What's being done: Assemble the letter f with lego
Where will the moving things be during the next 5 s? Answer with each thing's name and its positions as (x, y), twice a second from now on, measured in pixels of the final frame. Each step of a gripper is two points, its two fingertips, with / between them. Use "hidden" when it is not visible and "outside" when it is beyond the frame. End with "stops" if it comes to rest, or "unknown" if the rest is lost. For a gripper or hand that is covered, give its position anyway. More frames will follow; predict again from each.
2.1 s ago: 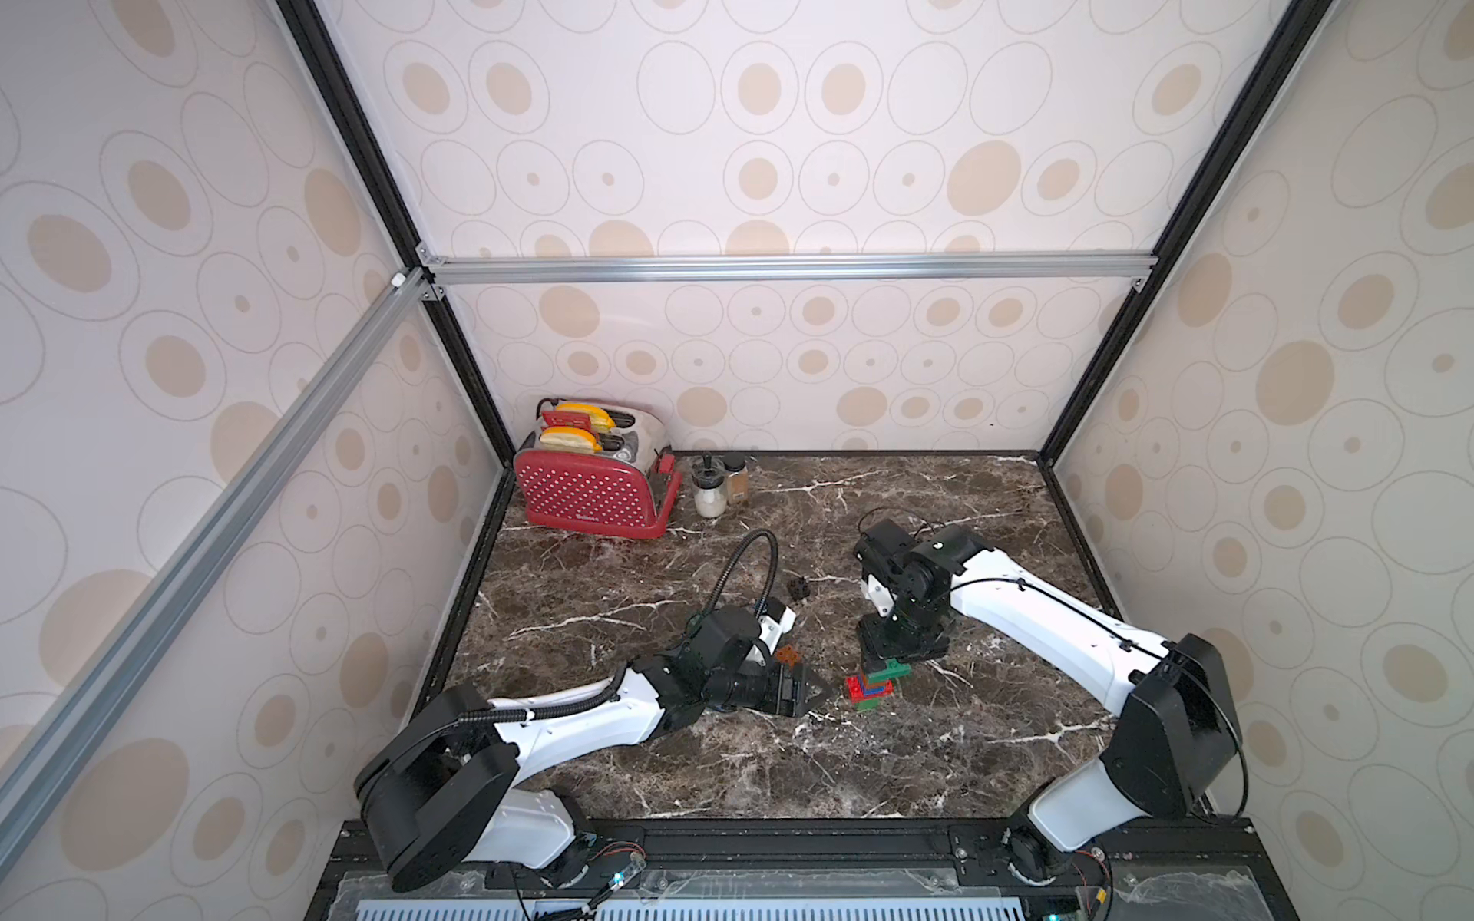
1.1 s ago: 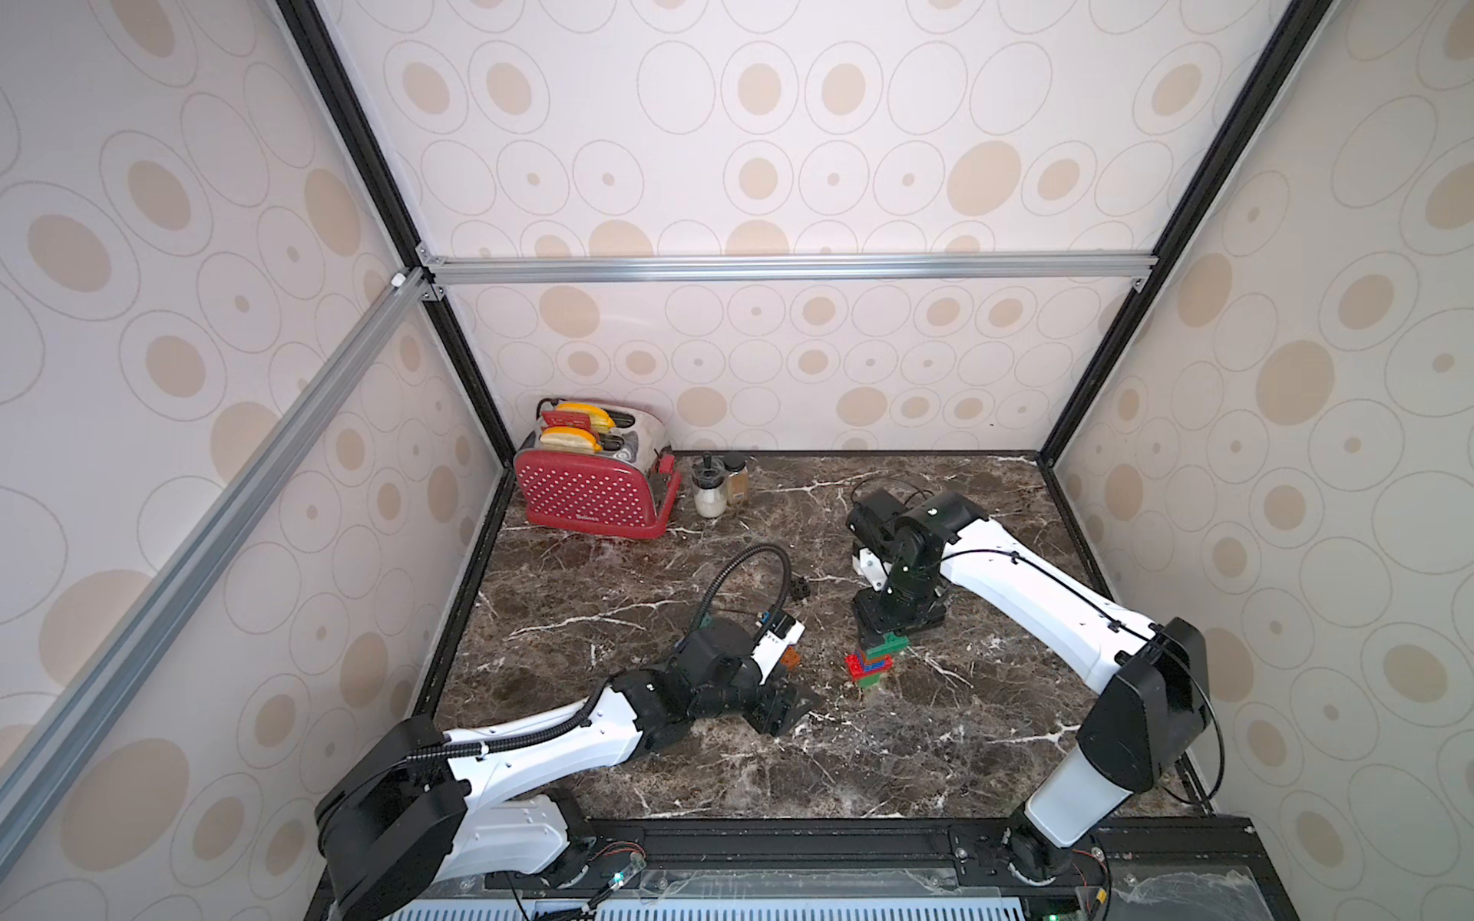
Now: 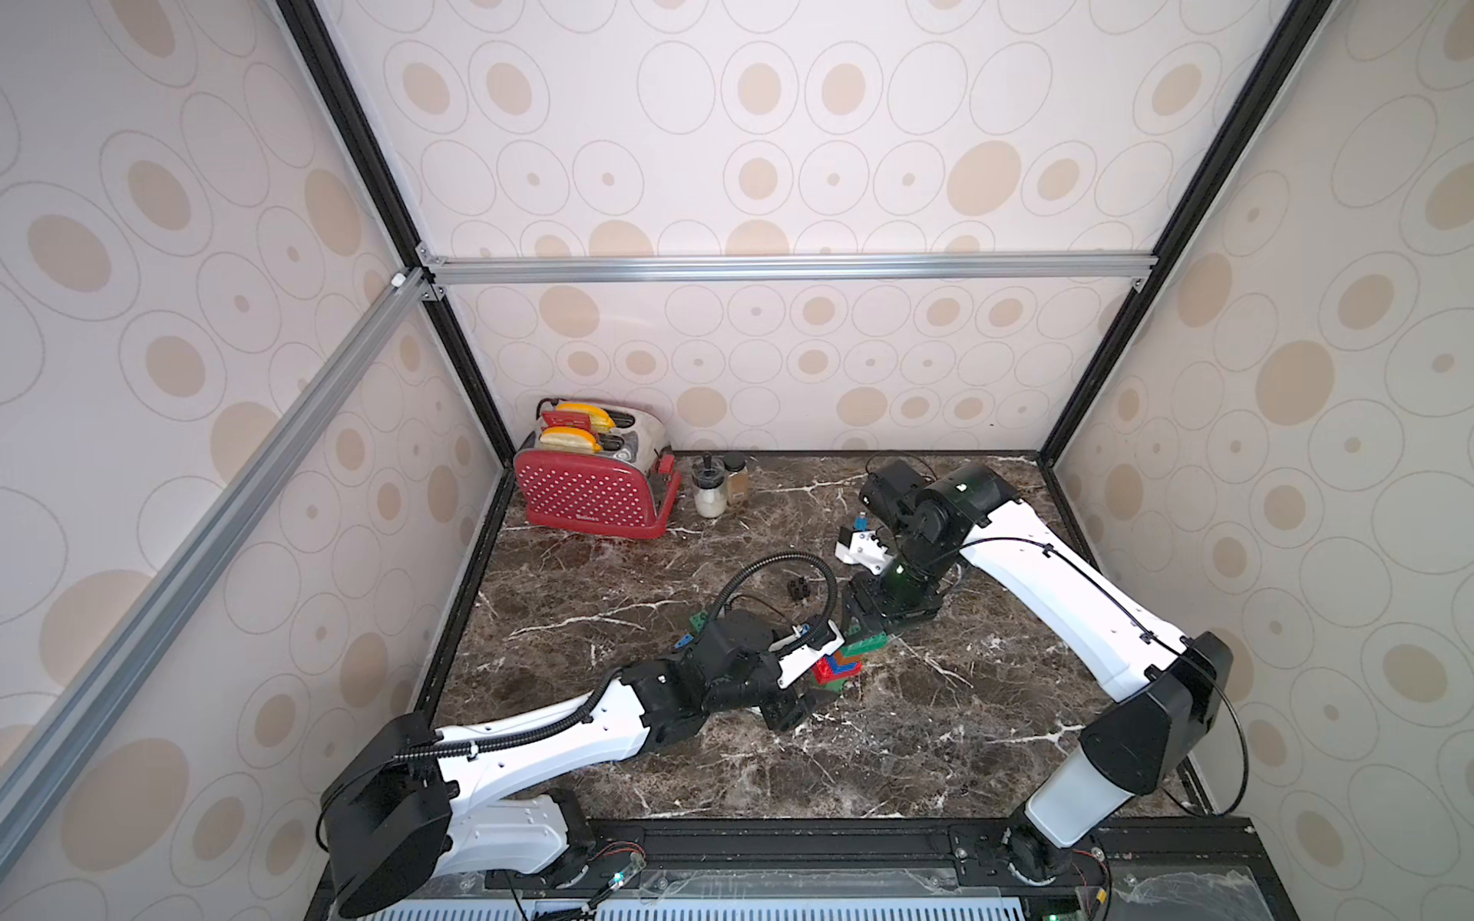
multicolored lego assembly: (845, 661) (844, 663) (842, 665) (841, 665) (839, 665) (836, 665) (832, 666) (847, 656) (888, 630) (912, 617) (914, 617)
robot's left gripper: (817, 659)/(837, 697) (820, 661)/(835, 690) (819, 660)/(831, 682) (819, 661)/(830, 680) (819, 661)/(829, 680) (817, 660)/(827, 678) (809, 662)/(820, 679) (817, 671)/(828, 685) (870, 630)/(882, 636) (892, 622)/(903, 624) (896, 623)/(907, 624)
robot's right gripper: (845, 638)/(880, 634) (843, 638)/(879, 635) (843, 640)/(878, 637) (843, 640)/(878, 637) (843, 641)/(878, 637) (838, 641)/(878, 637) (842, 628)/(887, 624) (903, 585)/(963, 590) (944, 584)/(1009, 592) (950, 591)/(1015, 598) (939, 610)/(1002, 618)

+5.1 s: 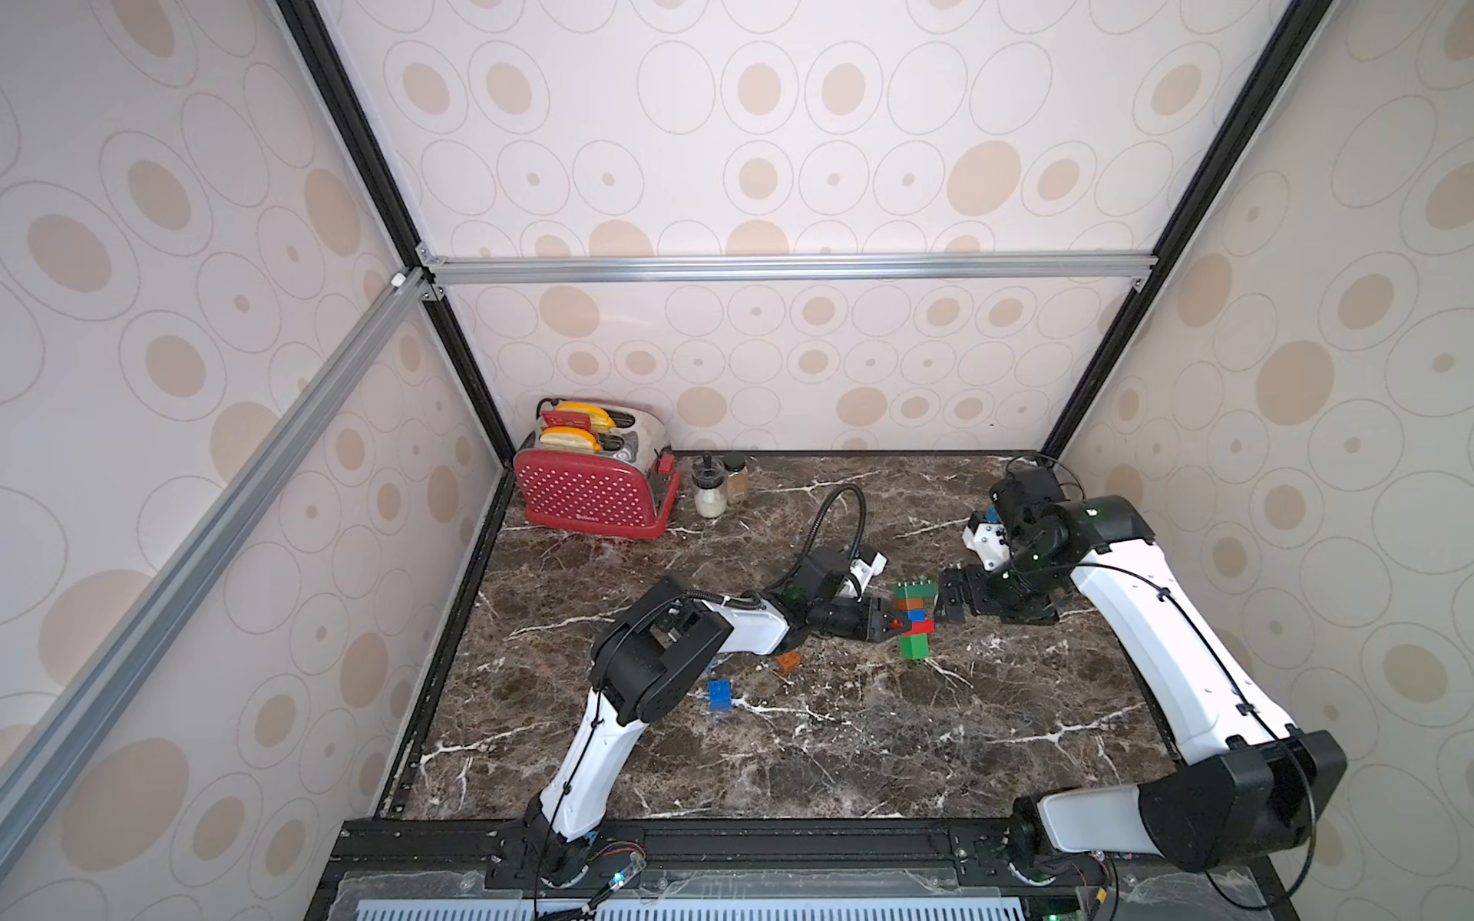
robot's left gripper: (895, 625)/(906, 625) (895, 626)/(906, 625) (893, 623)/(905, 621) (880, 626)/(895, 621) (865, 621)/(892, 615) (823, 612)/(860, 611) (711, 633)/(759, 634) (675, 700)/(717, 697) (699, 703)/(736, 702) (709, 705)/(735, 704) (724, 694)/(743, 693)
robot's right gripper: (938, 614)/(1001, 621) (935, 633)/(996, 641) (932, 634)/(993, 644) (929, 632)/(988, 643) (927, 631)/(986, 641) (922, 627)/(979, 638) (892, 641)/(948, 645) (882, 657)/(937, 658) stops

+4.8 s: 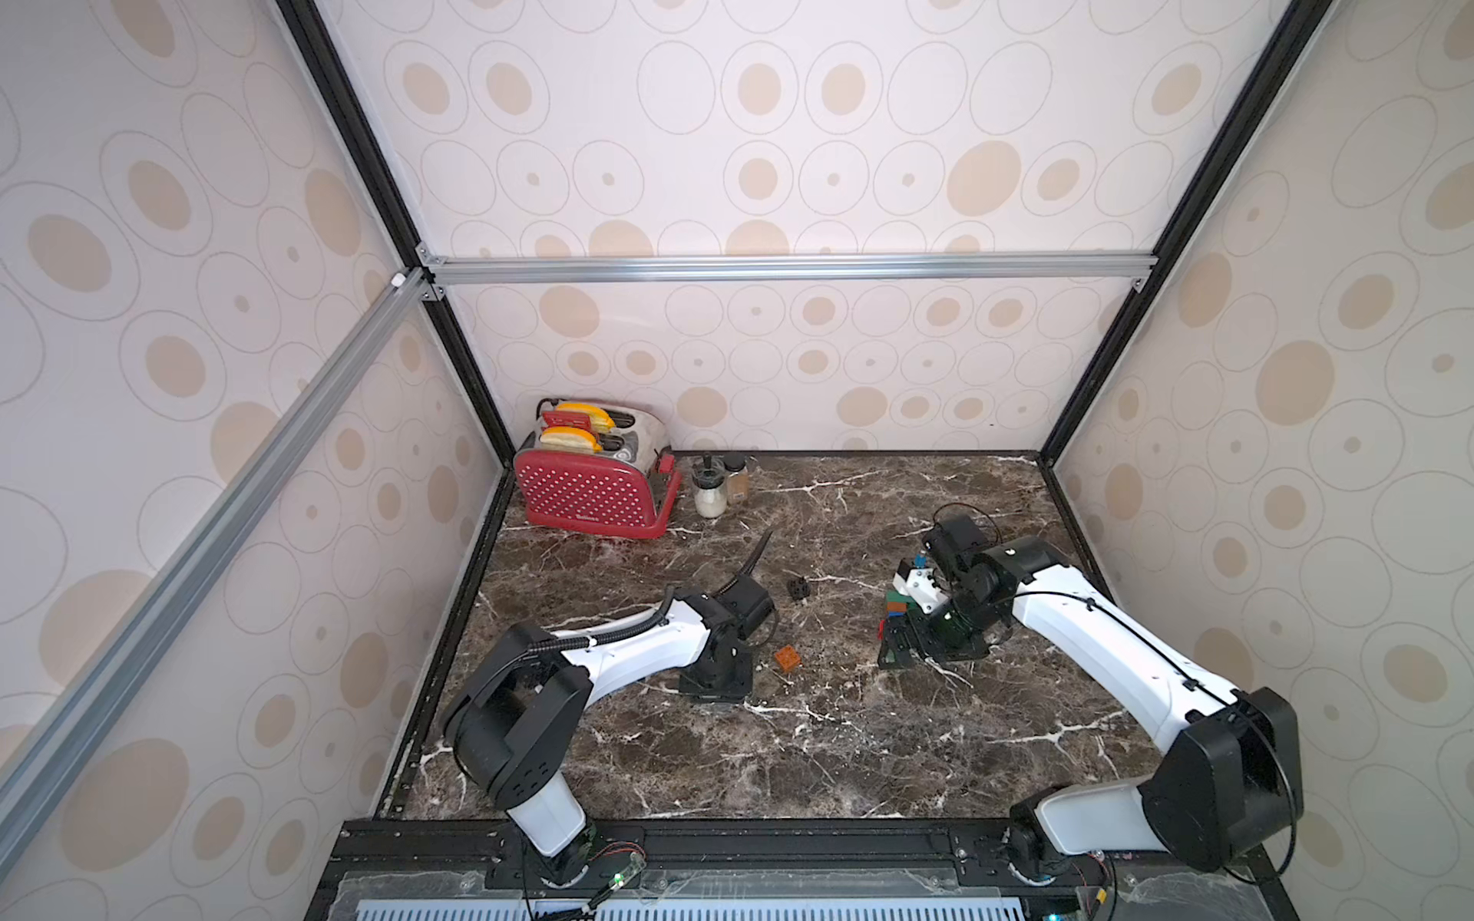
robot's left gripper: (717, 700)/(736, 699) (746, 680)/(765, 679) (738, 678)/(773, 676) (702, 629)/(736, 618) (707, 621)/(739, 610) (714, 622)/(745, 612) (719, 614)/(751, 604) (687, 617)/(719, 608) (694, 626)/(725, 617) (710, 629)/(740, 618) (711, 639)/(736, 633)
robot's right gripper: (881, 661)/(934, 660) (881, 662)/(933, 661) (879, 662)/(931, 662) (874, 665)/(925, 665) (859, 638)/(911, 639) (858, 633)/(910, 632) (859, 634)/(910, 632) (854, 633)/(904, 633) stops

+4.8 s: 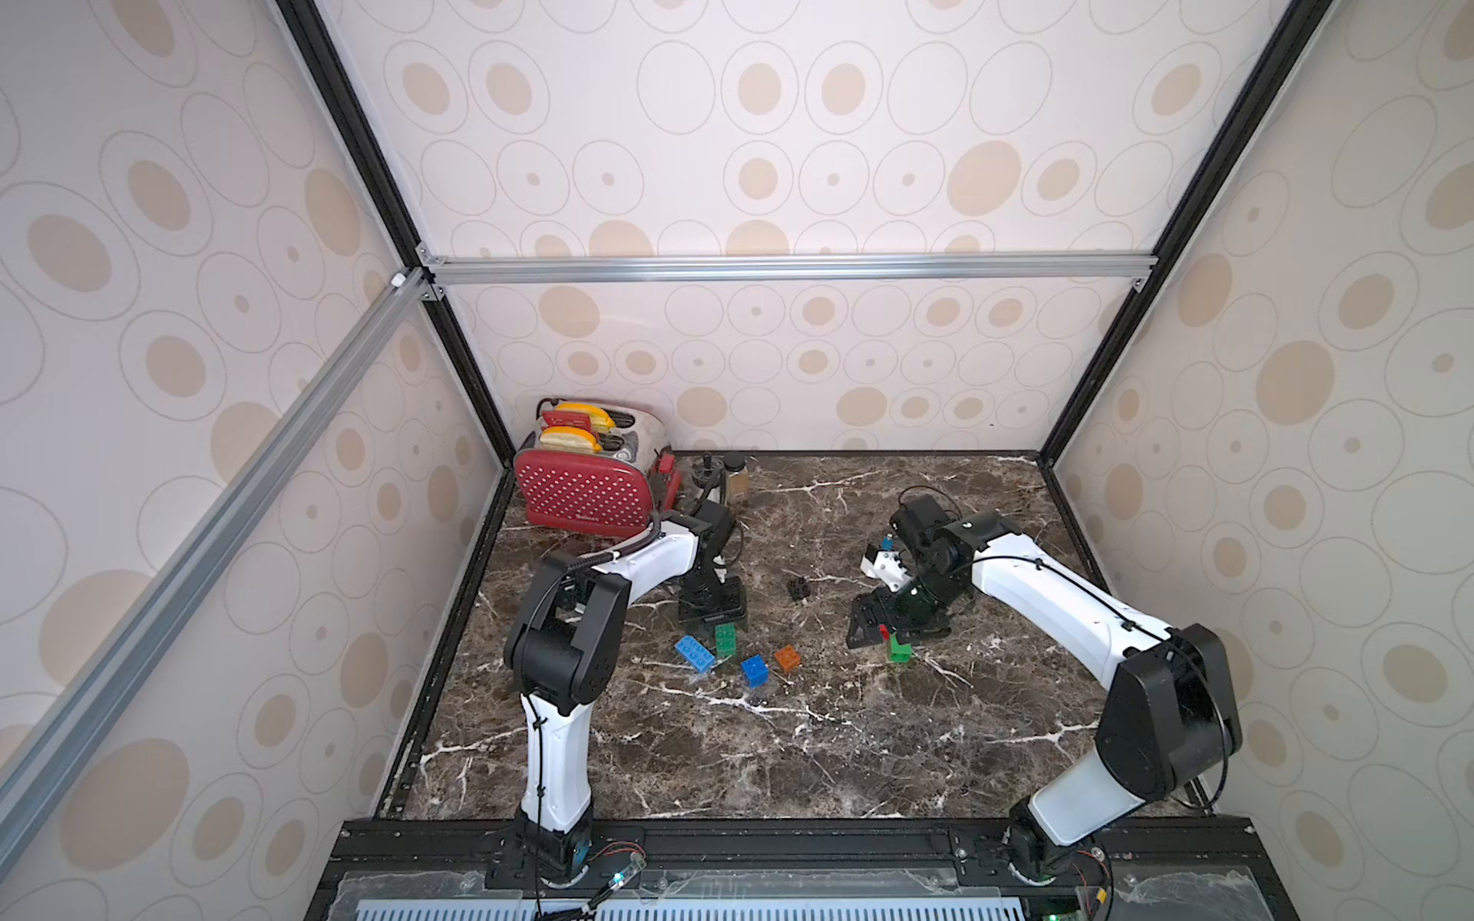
long green brick: (726, 638) (723, 640) (766, 614) (799, 618) (820, 624) (820, 624) (820, 624) (805, 622) stops
robot's left gripper: (715, 637)/(745, 629) (718, 640)/(735, 637) (757, 616)/(773, 615) (797, 615)/(812, 617) (787, 597)/(823, 600) (705, 587)/(742, 579) (683, 615)/(720, 605) (679, 619)/(716, 608) (674, 624)/(713, 612) (658, 618)/(706, 605) (654, 636)/(703, 616)
robot's right gripper: (850, 641)/(898, 643) (848, 640)/(896, 642) (851, 638)/(899, 641) (859, 641)/(908, 643) (864, 635)/(914, 636) (822, 605)/(867, 595) (806, 649)/(848, 648) (774, 638)/(814, 639) (770, 620)/(814, 615) (791, 616)/(842, 609) (784, 610)/(835, 608)

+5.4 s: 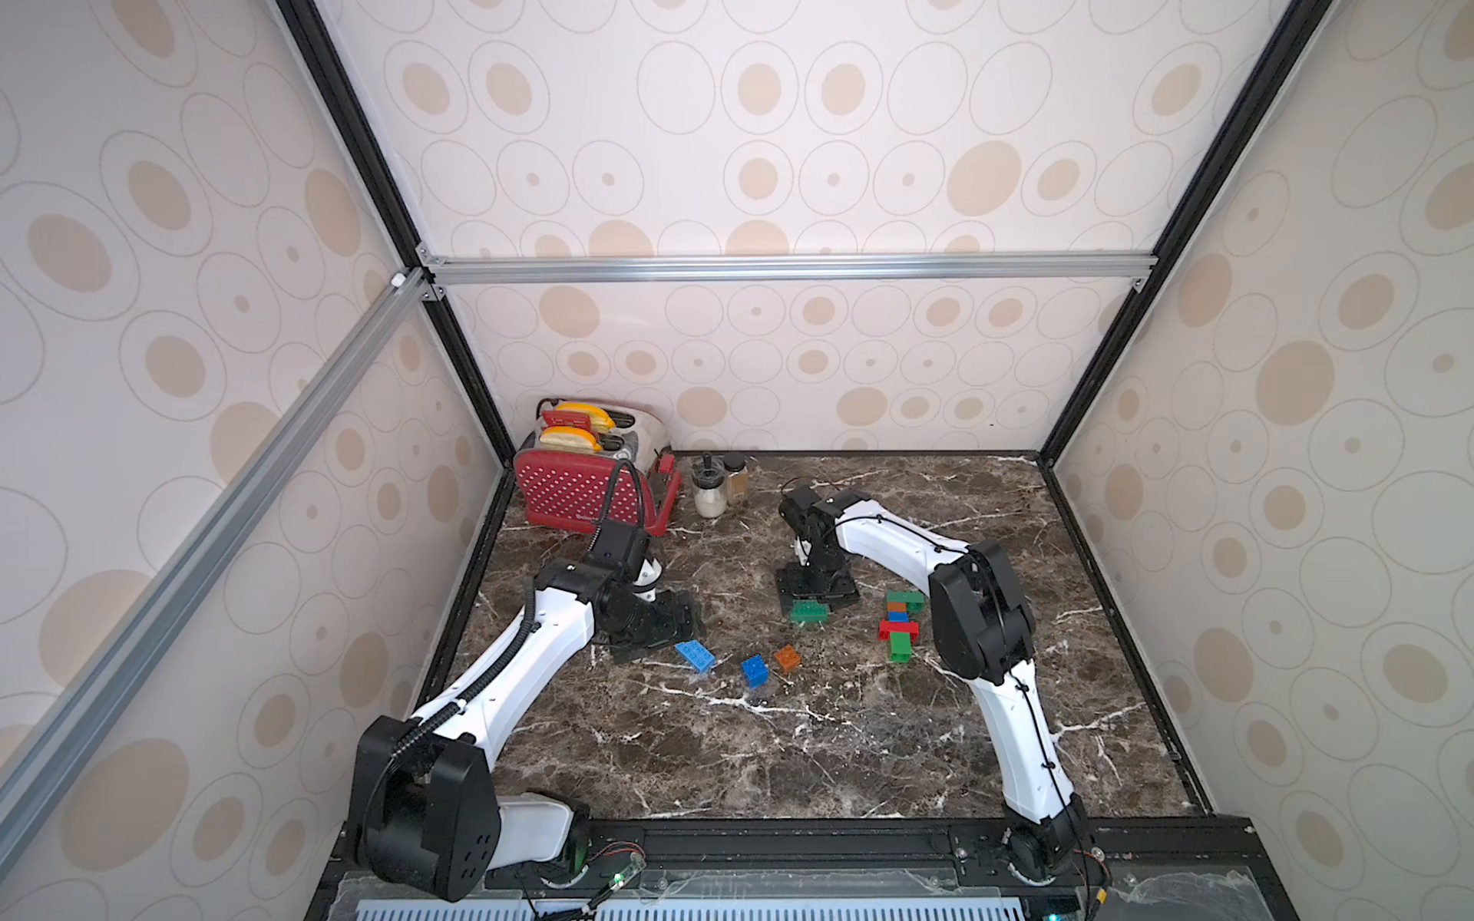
long green brick: (808, 612) (808, 612) (808, 612) (801, 619) (778, 650) (763, 669) stops
robot's left gripper: (658, 649)/(703, 631) (660, 660)/(703, 642) (663, 669)/(703, 651) (676, 677)/(714, 658) (653, 665)/(688, 639) (637, 693)/(675, 665) stops
robot's right gripper: (785, 610)/(830, 611) (786, 612)/(827, 614) (790, 614)/(825, 615) (783, 623)/(818, 618) (746, 657)/(782, 645) (742, 679)/(777, 666) stops

